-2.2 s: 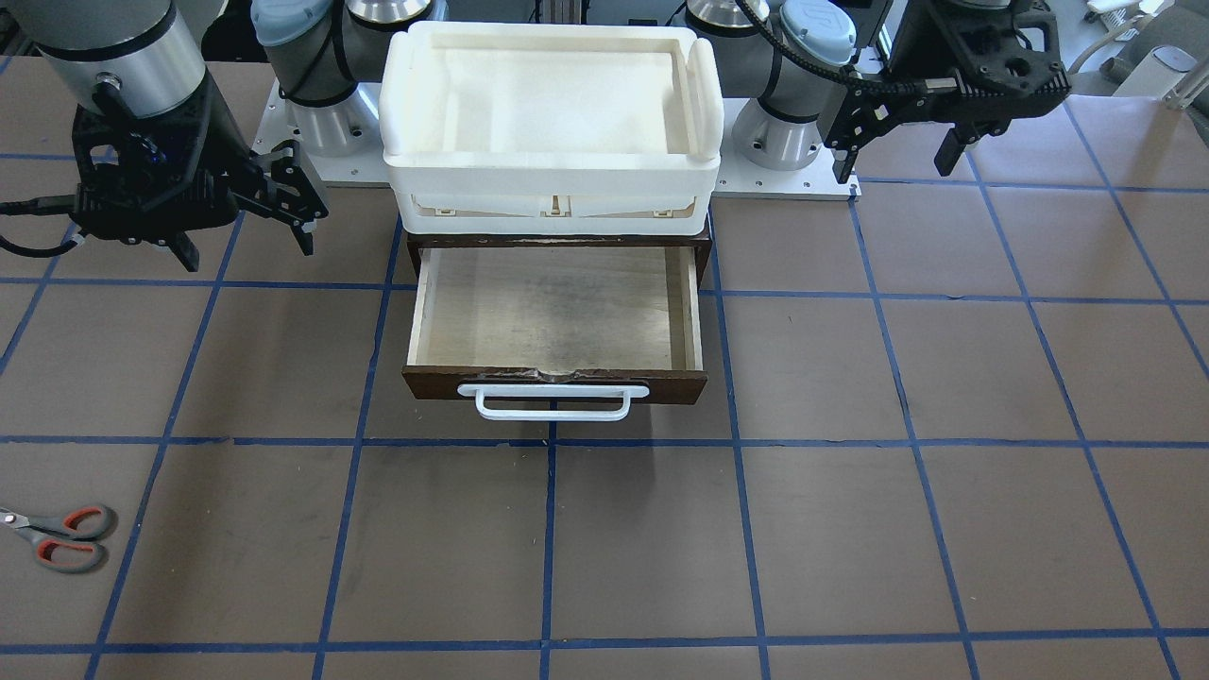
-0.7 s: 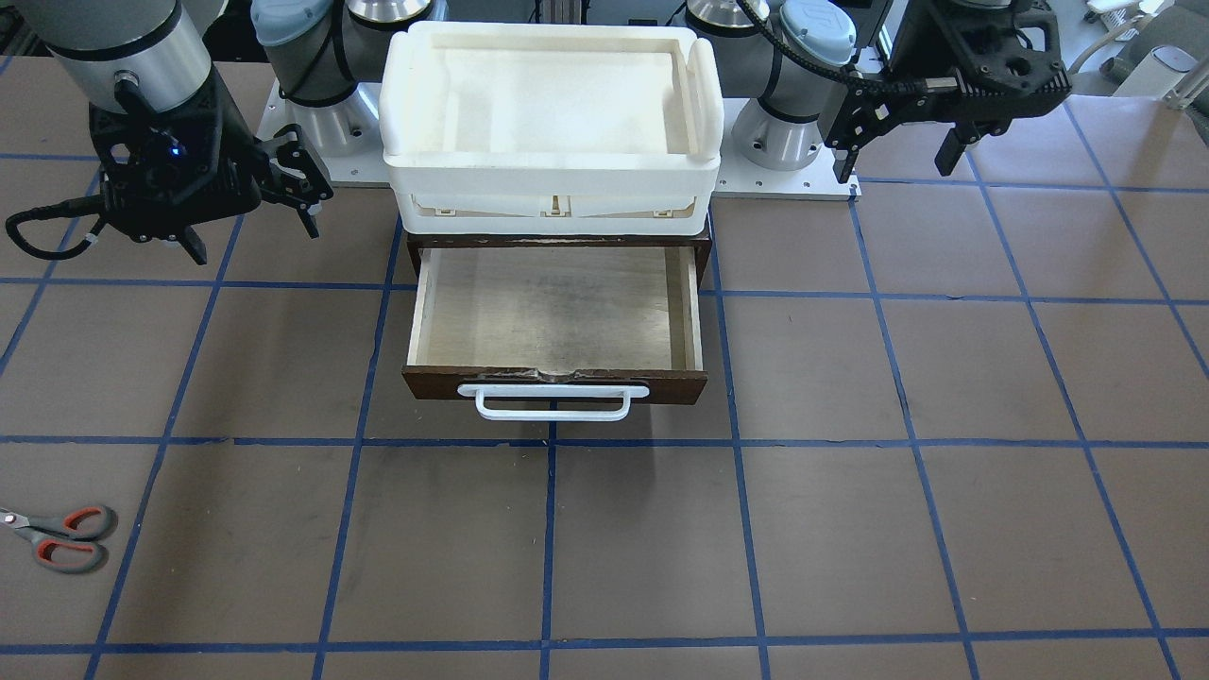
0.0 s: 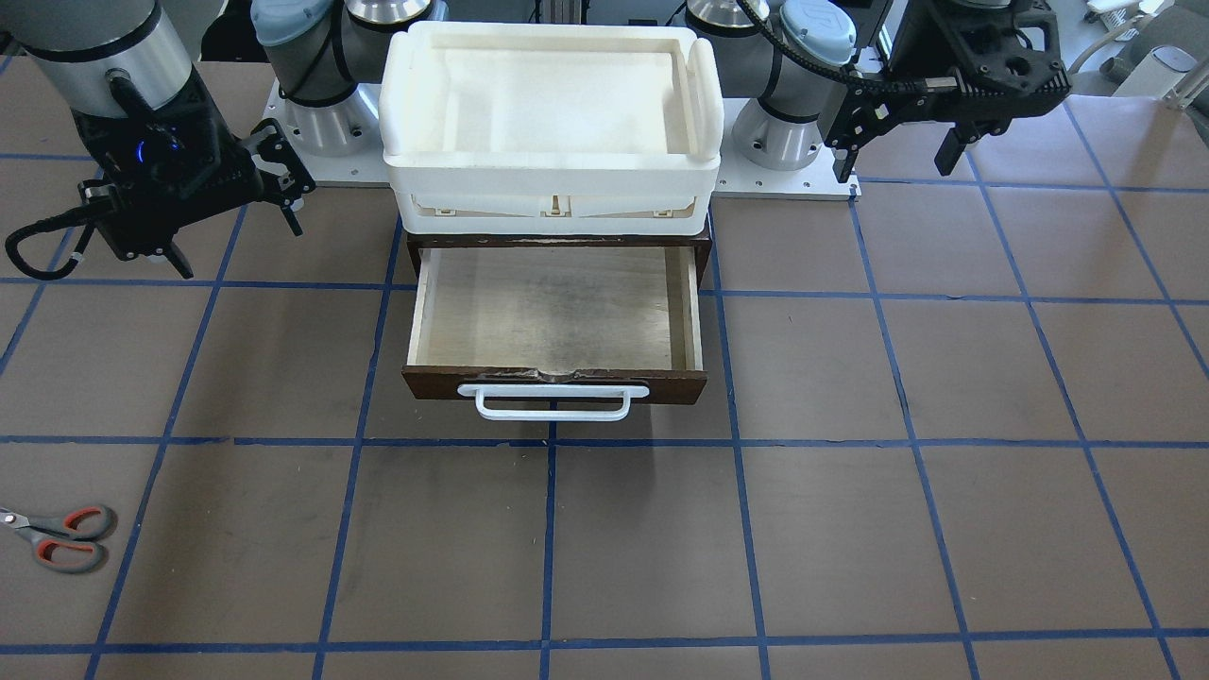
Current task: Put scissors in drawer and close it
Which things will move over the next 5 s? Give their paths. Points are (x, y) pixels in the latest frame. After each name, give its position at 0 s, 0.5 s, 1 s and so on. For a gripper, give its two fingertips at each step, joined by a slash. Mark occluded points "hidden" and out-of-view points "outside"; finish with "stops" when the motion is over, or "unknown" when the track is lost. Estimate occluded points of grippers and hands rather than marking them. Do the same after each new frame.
left gripper: (189, 276)/(299, 232) (108, 338)/(210, 277) (31, 402)/(122, 325) (0, 481)/(44, 417) (0, 508)/(47, 442) (0, 536)/(51, 466) (0, 563)/(55, 491) (8, 561)/(56, 495) (15, 559)/(57, 500) (17, 541)/(37, 513) outside

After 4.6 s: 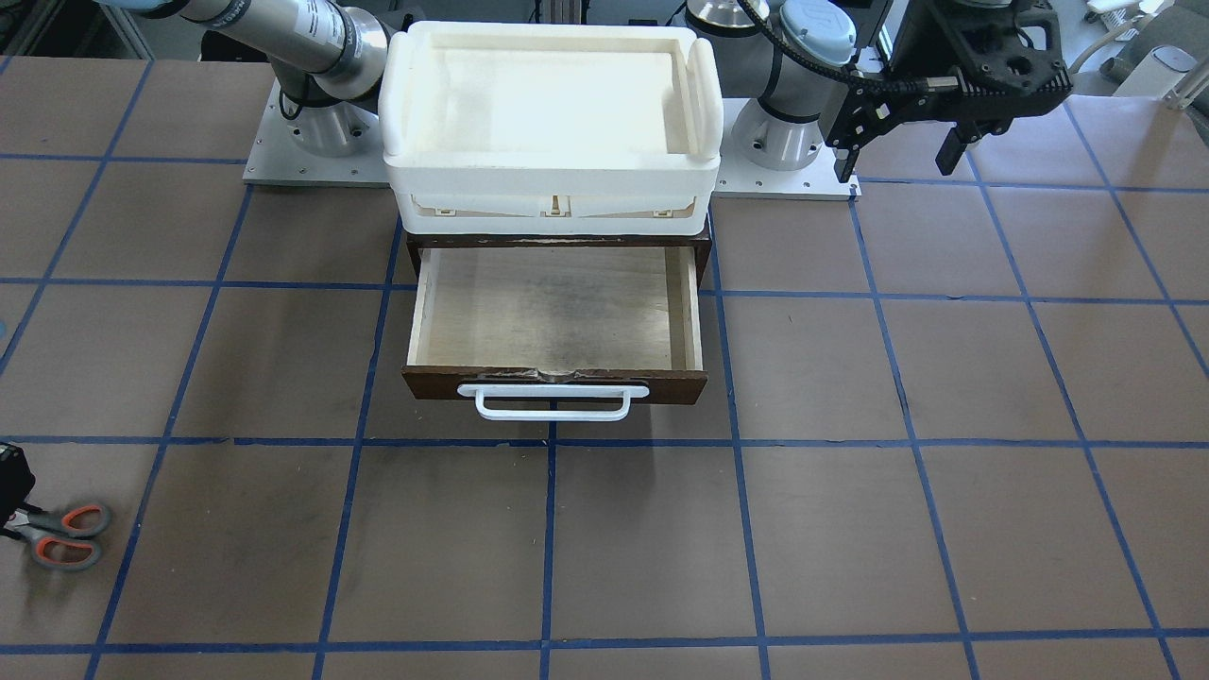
orange and grey scissors: (49, 533) (34, 515) (119, 470) (262, 411) (405, 351) (481, 327) (515, 325) (550, 322) (562, 328) (561, 339) (561, 342)
left gripper: (17, 535)/(30, 518) outside outside outside (414, 334)/(421, 323) (438, 334)/(446, 322) (477, 333)/(485, 321) (516, 333)/(524, 320) (524, 337)/(535, 323) (513, 345)/(529, 329) (454, 334)/(521, 304)

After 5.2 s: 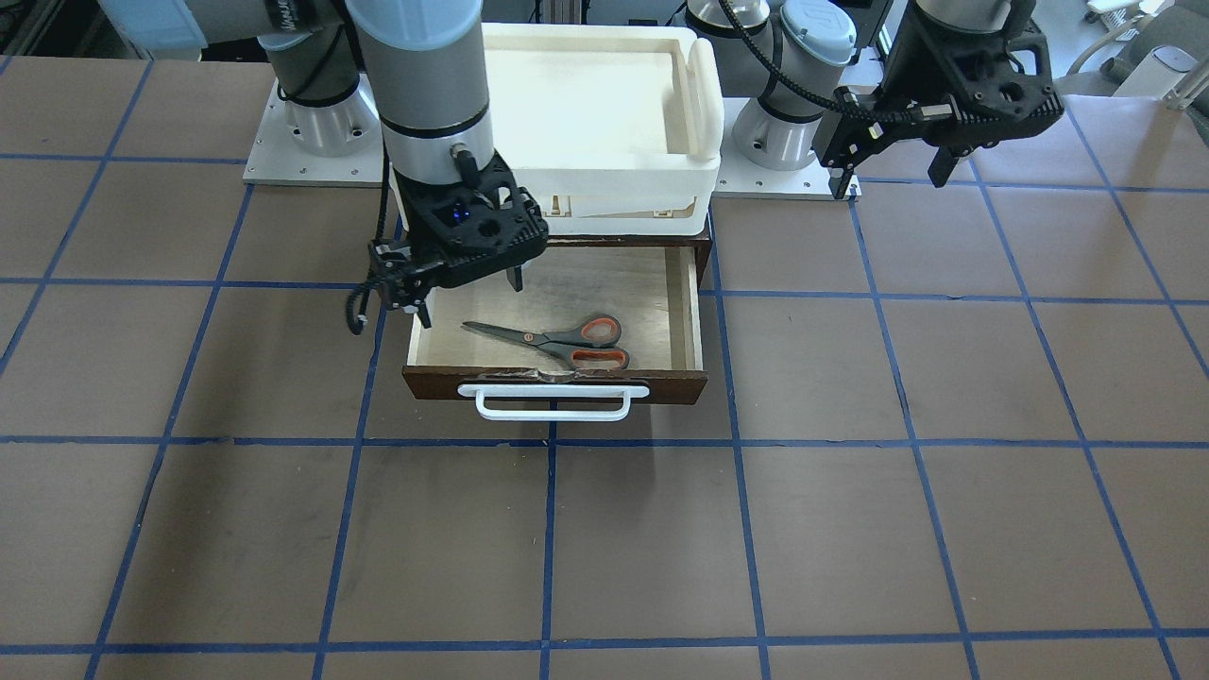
orange and grey scissors: (561, 342) (561, 342) (561, 342) (561, 342) (561, 342) (561, 342) (561, 340) (561, 334) (561, 328) (561, 307) hidden
wooden drawer with white handle: (553, 329) (553, 329) (553, 329) (553, 329) (553, 329) (553, 329) (554, 327) (554, 322) (555, 317) (557, 302) (558, 290)
left gripper: (423, 327)/(518, 289) (216, 309)/(327, 303) (197, 286)/(310, 282) (198, 263)/(310, 257) (204, 264)/(316, 257) stops
right gripper: (837, 196)/(937, 185) (769, 236)/(866, 223) (679, 312)/(765, 301) (586, 392)/(662, 383) (567, 448)/(609, 444) (553, 480)/(571, 480) (547, 467)/(564, 467) (546, 445)/(563, 445) (544, 424)/(561, 424) (545, 397)/(562, 397) (550, 374)/(567, 374)

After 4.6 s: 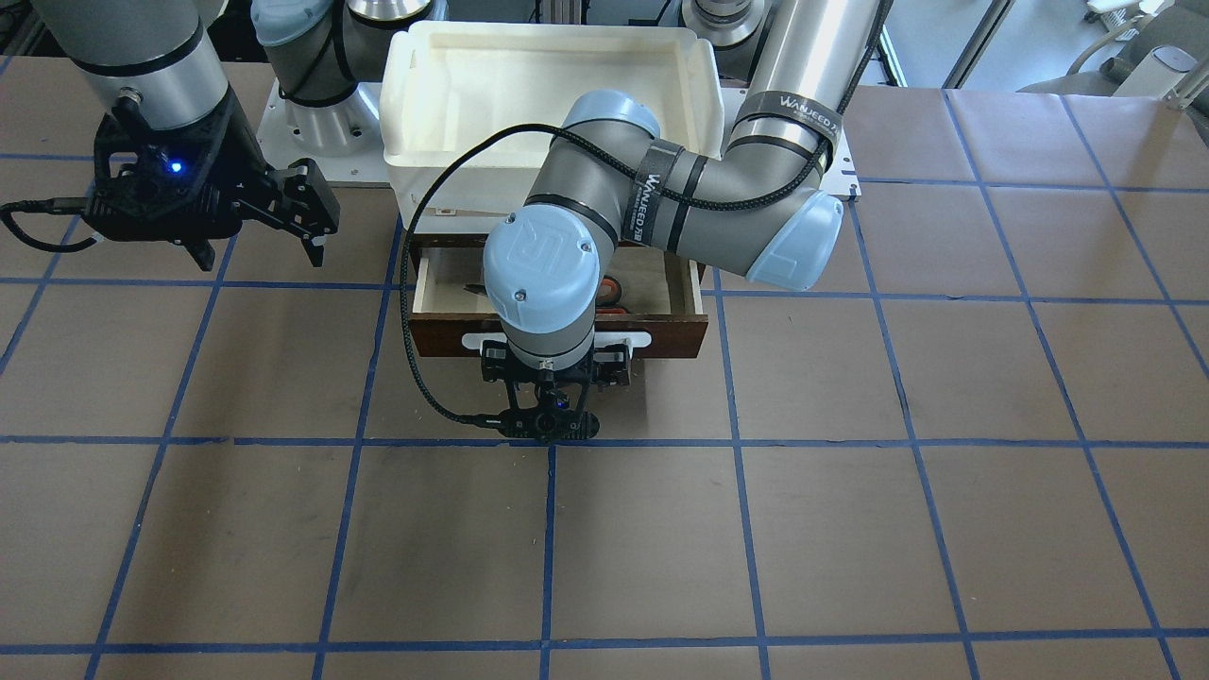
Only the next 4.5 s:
wooden drawer with white handle: (557, 297) (558, 287) (559, 278) (559, 271) stops
right gripper: (546, 389)/(563, 389) (551, 368)/(568, 368) (556, 348)/(573, 348) (560, 335)/(577, 335) (562, 329)/(579, 329) (564, 329)/(581, 329) (584, 284)/(601, 284) (633, 260)/(671, 260) (691, 248)/(759, 249) (750, 236)/(847, 237)

